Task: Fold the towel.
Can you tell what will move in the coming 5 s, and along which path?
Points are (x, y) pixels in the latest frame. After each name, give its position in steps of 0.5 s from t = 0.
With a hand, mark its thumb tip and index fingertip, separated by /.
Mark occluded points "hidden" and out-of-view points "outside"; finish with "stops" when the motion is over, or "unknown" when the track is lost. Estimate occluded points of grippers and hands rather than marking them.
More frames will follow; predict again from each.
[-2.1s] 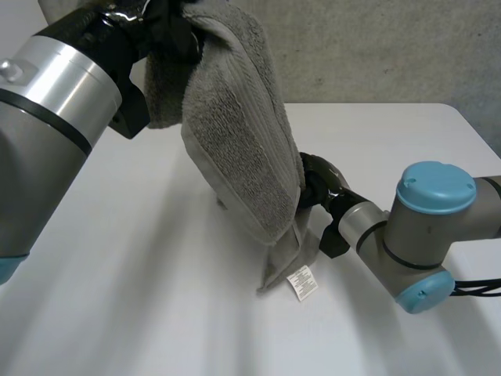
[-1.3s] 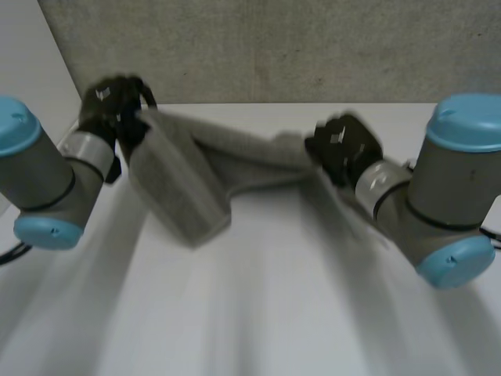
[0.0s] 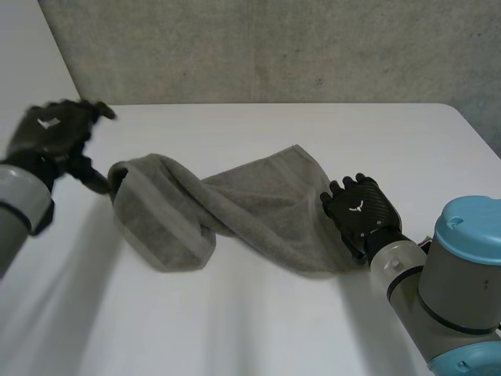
gray towel: (236, 211) (236, 211) (236, 211) (241, 210) (234, 205) (211, 197) (201, 191) (190, 180) (180, 168) (254, 149) (257, 99)
left robot hand: (106, 190)/(114, 117) (190, 291)/(212, 238) (176, 256)/(193, 218) (171, 235)/(182, 201) (133, 187)/(139, 162) (81, 150)/(85, 129) (69, 139)/(73, 119) (64, 123)/(68, 102) (59, 108)/(63, 85) (67, 89)/(68, 64) (92, 25)/(95, 13)
right robot hand: (361, 261)/(324, 197) (361, 269)/(323, 204) (359, 273)/(322, 208) (360, 271)/(322, 207) (353, 277)/(318, 214) (339, 286)/(313, 231) (333, 269)/(314, 231) (323, 243)/(308, 214) (313, 217)/(302, 197) (421, 83)/(404, 59) outside

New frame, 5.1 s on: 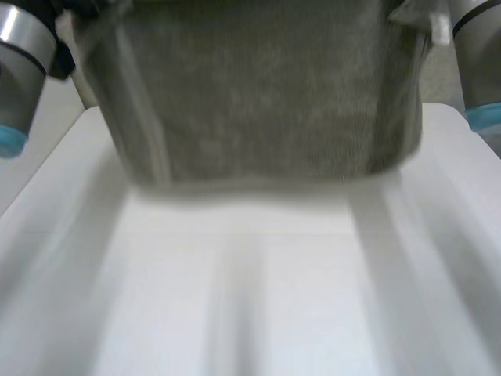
gray towel: (254, 88) (249, 166) (245, 201) (247, 202) (249, 200) (250, 198) (250, 197) (250, 152) (249, 107) (247, 97) (242, 140)
left robot hand: (98, 9)/(102, 2) (128, 161)/(135, 139) (123, 247)/(145, 212) (137, 247)/(162, 204) (121, 234)/(137, 204) (116, 226)/(130, 197) (114, 216)/(124, 189) outside outside outside outside
right robot hand: outside (360, 192)/(339, 167) (356, 251)/(331, 223) (358, 259)/(331, 229) (375, 258)/(350, 226) (376, 258)/(356, 228) (373, 258)/(357, 233) outside outside outside outside

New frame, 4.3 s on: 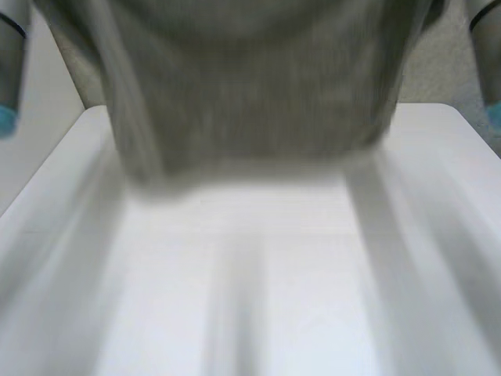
gray towel: (249, 80) (244, 123) (240, 166) (249, 185) (256, 193) (258, 200) (258, 200) (258, 200) (330, 206) (301, 202) (282, 213)
left robot hand: outside outside (78, 178)/(88, 149) (108, 177)/(118, 152) (133, 174)/(143, 141) (142, 191)/(154, 125) (152, 186)/(155, 108) (154, 208)/(161, 132) (149, 204)/(154, 126) (153, 195)/(160, 114) (185, 205)/(198, 126)
right robot hand: outside outside (400, 186)/(378, 157) (376, 175)/(357, 154) (357, 168)/(339, 150) (360, 173)/(341, 136) (388, 196)/(370, 137) (406, 223)/(391, 205) (487, 212)/(470, 186) (286, 156)/(262, 127) (279, 231)/(258, 195)

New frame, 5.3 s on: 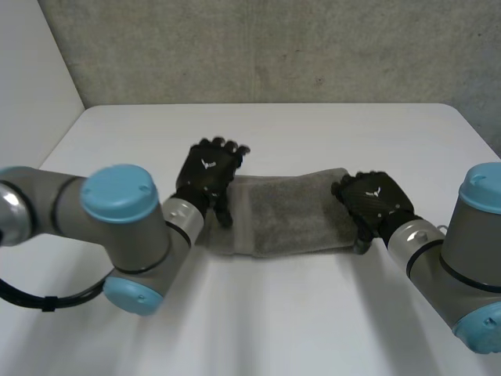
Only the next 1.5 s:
gray towel: (282, 213) (283, 214) (269, 217) (256, 221)
left robot hand: (227, 225)/(248, 150) (225, 227)/(247, 154) (231, 238)/(248, 166) (237, 249)/(248, 179)
right robot hand: (359, 250)/(336, 193) (362, 220)/(344, 192) (328, 235)/(310, 193) (293, 249)/(276, 194)

